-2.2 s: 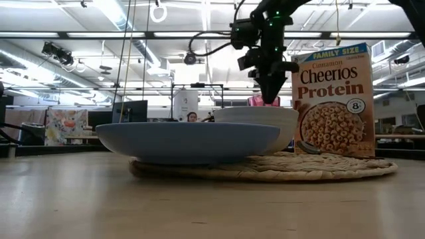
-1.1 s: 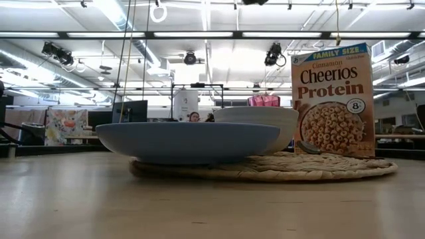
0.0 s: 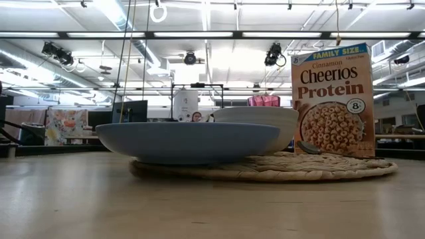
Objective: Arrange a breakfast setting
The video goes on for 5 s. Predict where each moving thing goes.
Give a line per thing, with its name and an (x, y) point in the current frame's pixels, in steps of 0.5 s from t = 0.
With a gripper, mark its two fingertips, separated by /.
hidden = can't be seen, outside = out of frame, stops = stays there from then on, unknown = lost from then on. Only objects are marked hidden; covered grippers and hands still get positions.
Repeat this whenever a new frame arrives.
red-yellow apple: hidden hidden hidden hidden hidden hidden hidden hidden hidden (195, 19) (173, 63)
robot's left gripper: outside outside outside outside outside outside outside outside outside outside (111, 0)/outside
robot's right gripper: outside outside outside outside outside outside outside outside outside outside (161, 44)/(162, 44)

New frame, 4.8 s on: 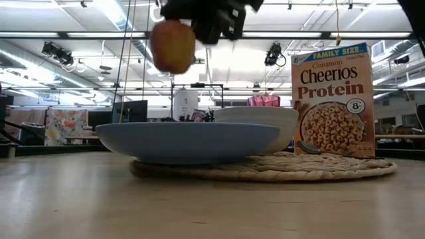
red-yellow apple: (173, 46) (173, 89) (177, 115) (184, 128) stops
robot's left gripper: outside (110, 2)/outside (110, 0)/outside outside outside outside outside outside outside outside outside
robot's right gripper: (164, 13)/(166, 14) (160, 63)/(160, 63) (162, 88)/(163, 89) (169, 104)/(170, 105) (173, 109)/(175, 110) (169, 109)/(174, 111) (166, 106)/(170, 108) (174, 80)/(177, 82) outside outside outside

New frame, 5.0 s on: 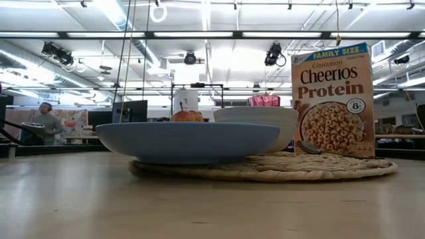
robot's right gripper: outside outside outside outside outside outside outside outside outside outside outside/(339, 3)

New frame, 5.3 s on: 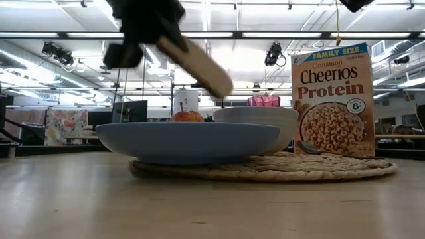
slice of bread: (195, 64) (189, 108) (185, 121) hidden hidden hidden hidden hidden hidden hidden hidden
Cheerios cereal box: (333, 102) (333, 102) (333, 102) (333, 102) (333, 102) (333, 101) (333, 101) (333, 100) (336, 92) (336, 74) (336, 54)
robot's left gripper: (184, 54)/(185, 52) (179, 99)/(181, 94) (166, 117)/(178, 102) (153, 115)/(168, 98) (159, 69)/(173, 52) (179, 2)/outside outside outside outside outside (240, 19)/outside
robot's right gripper: outside/(353, 5) outside/(363, 4) outside outside outside (313, 3)/(319, 9) (310, 43)/(313, 45) (319, 62)/(320, 65) (326, 54)/(326, 54) (335, 23)/(335, 23) (341, 0)/(341, 0)

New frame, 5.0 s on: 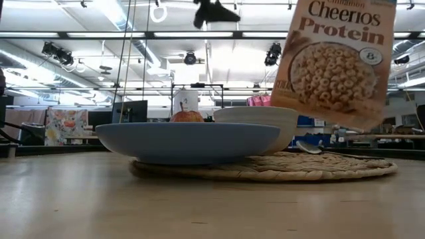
Cheerios cereal box: (336, 54) (339, 40) (330, 39) (324, 39) (323, 33) (318, 23) (310, 15) (301, 5) hidden hidden hidden
robot's left gripper: (240, 19)/outside (258, 25)/outside (279, 15)/outside (283, 11)/outside (279, 22)/outside (274, 30)/(287, 4) (273, 32)/(280, 19) outside outside outside outside
robot's right gripper: (341, 0)/(341, 0) outside outside outside outside outside outside outside outside outside outside

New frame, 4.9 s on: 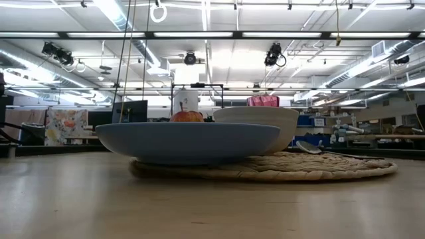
Cheerios cereal box: hidden hidden hidden hidden (309, 0) (320, 0) (317, 0) (310, 16) (313, 20) (324, 23) (333, 27)
robot's left gripper: outside outside outside outside outside outside outside outside outside (192, 0)/outside (195, 3)/outside
robot's right gripper: outside outside outside outside outside outside outside/(341, 5) (351, 7)/(336, 33) (352, 12)/(337, 35) outside/(353, 25) (371, 11)/(355, 36)

